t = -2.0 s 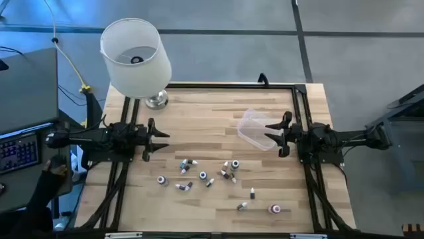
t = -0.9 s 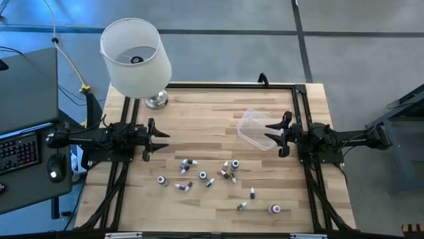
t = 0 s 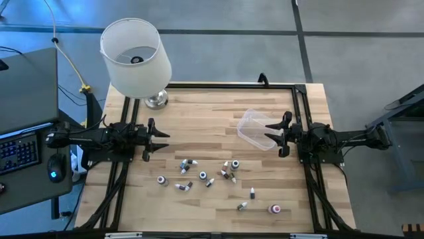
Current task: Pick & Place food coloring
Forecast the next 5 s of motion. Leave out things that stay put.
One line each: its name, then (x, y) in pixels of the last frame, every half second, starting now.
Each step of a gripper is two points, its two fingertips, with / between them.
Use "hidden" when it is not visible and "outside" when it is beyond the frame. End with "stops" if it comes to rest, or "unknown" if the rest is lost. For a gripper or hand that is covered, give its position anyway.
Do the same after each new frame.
robot's left gripper: (170, 137)/(169, 145) (170, 137)/(169, 145) (169, 133)/(169, 141) (171, 133)/(170, 141) (184, 135)/(183, 143) (189, 134)/(188, 143) stops
robot's right gripper: (265, 133)/(265, 126) (265, 133)/(265, 126) (265, 133)/(265, 126) (265, 134)/(265, 126) (265, 133)/(265, 126) (267, 131)/(267, 124) (269, 129)/(270, 122) (239, 147)/(238, 141) (231, 161)/(229, 155) stops

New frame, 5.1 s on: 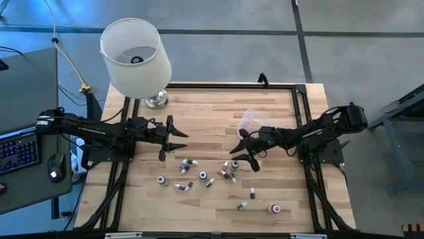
large dark food coloring bottle: (235, 165) (235, 165) (235, 165) (235, 165) (235, 165) (235, 165) (235, 165) (236, 142) (243, 122) (252, 116) hidden
robot's right gripper: (231, 159)/(230, 154) (231, 159)/(230, 154) (231, 160)/(230, 154) (234, 169)/(231, 163) (233, 167)/(230, 162) (232, 166)/(230, 160) (233, 165)/(231, 160) (229, 148)/(229, 146) (250, 113)/(251, 111) (247, 110)/(249, 109) (243, 110)/(246, 107)

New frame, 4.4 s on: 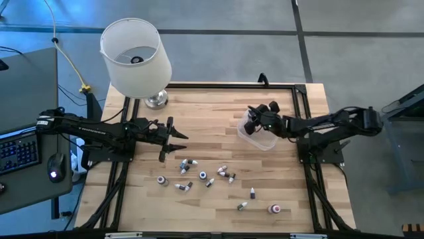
large blue food coloring bottle: (203, 177) (203, 177) (203, 177) (203, 177) (203, 177) (214, 162) (228, 144) (240, 128) (246, 123) stops
robot's left gripper: (189, 139)/(187, 147) (189, 139)/(187, 147) (189, 139)/(187, 147) (188, 138)/(187, 146) (180, 146)/(176, 154) stops
robot's right gripper: (248, 111)/(250, 110) (244, 109)/(246, 107) (236, 112)/(240, 106) (213, 160)/(211, 153) (199, 179)/(197, 172) (198, 177)/(197, 172) (211, 142)/(212, 137) (238, 124)/(240, 120) (242, 119)/(245, 116) stops

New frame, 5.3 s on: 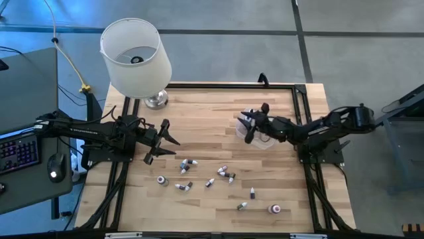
large purple food coloring bottle: (162, 181) (162, 181) (162, 181) (162, 181) (162, 181) (162, 180) (163, 180) (163, 180) (176, 169) (198, 155) (233, 137)
robot's left gripper: (180, 145)/(176, 154) (179, 149)/(174, 157) (156, 187)/(148, 193) (164, 180)/(158, 187) (166, 179)/(161, 186) (165, 181)/(163, 185) (165, 181)/(163, 184) (167, 179)/(165, 182) (171, 176)/(170, 178) (202, 148)/(202, 149) (241, 128)/(241, 130)
robot's right gripper: (237, 118)/(240, 113) (233, 141)/(234, 132) (234, 149)/(234, 141) (234, 148)/(234, 141) (234, 148)/(234, 140) (234, 148)/(234, 140) (234, 147)/(234, 140) (234, 147)/(234, 140) (235, 146)/(235, 138) (241, 137)/(242, 130) (262, 124)/(265, 120)

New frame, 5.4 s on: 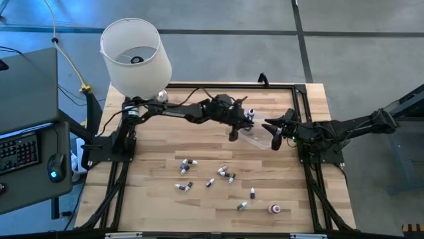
robot's left gripper: (253, 123)/(253, 124) (249, 121)/(249, 122) (248, 123)/(248, 124) (248, 122)/(249, 124) (248, 123)/(248, 124) (248, 123)/(248, 124) (247, 122)/(248, 125) (247, 116)/(248, 121) (222, 110)/(222, 116) (198, 130)/(196, 136) (191, 129)/(190, 135)
robot's right gripper: (262, 124)/(265, 120) (262, 126)/(264, 122) (261, 126)/(264, 122) (261, 126)/(263, 122) (261, 126)/(263, 122) (261, 126)/(263, 122) (261, 126)/(263, 122) (261, 127)/(263, 122) (257, 134)/(259, 129) (256, 168)/(253, 162) (283, 201)/(277, 198)

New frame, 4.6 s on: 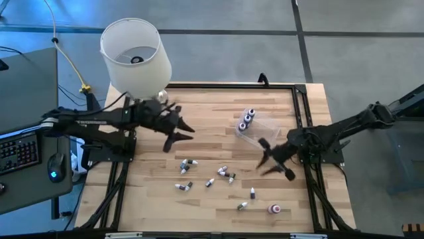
large pink food coloring bottle: (274, 209) (274, 209) (274, 209) (274, 209) (274, 209) (274, 209) (274, 209) (263, 201) (250, 174) (246, 133) (252, 125)
small dark dropper bottle: (252, 194) (252, 194) (252, 194) (252, 194) (252, 194) (252, 194) (252, 194) (249, 194) (246, 191) (246, 185) (248, 186)
robot's right gripper: (261, 176)/(257, 171) (284, 204)/(277, 201) (275, 210)/(269, 207) (282, 214)/(275, 211) (278, 213)/(272, 209) (278, 213)/(272, 210) (275, 213)/(272, 211) (268, 209)/(266, 208) (244, 176)/(243, 174) (245, 129)/(245, 128) (254, 112)/(255, 111)

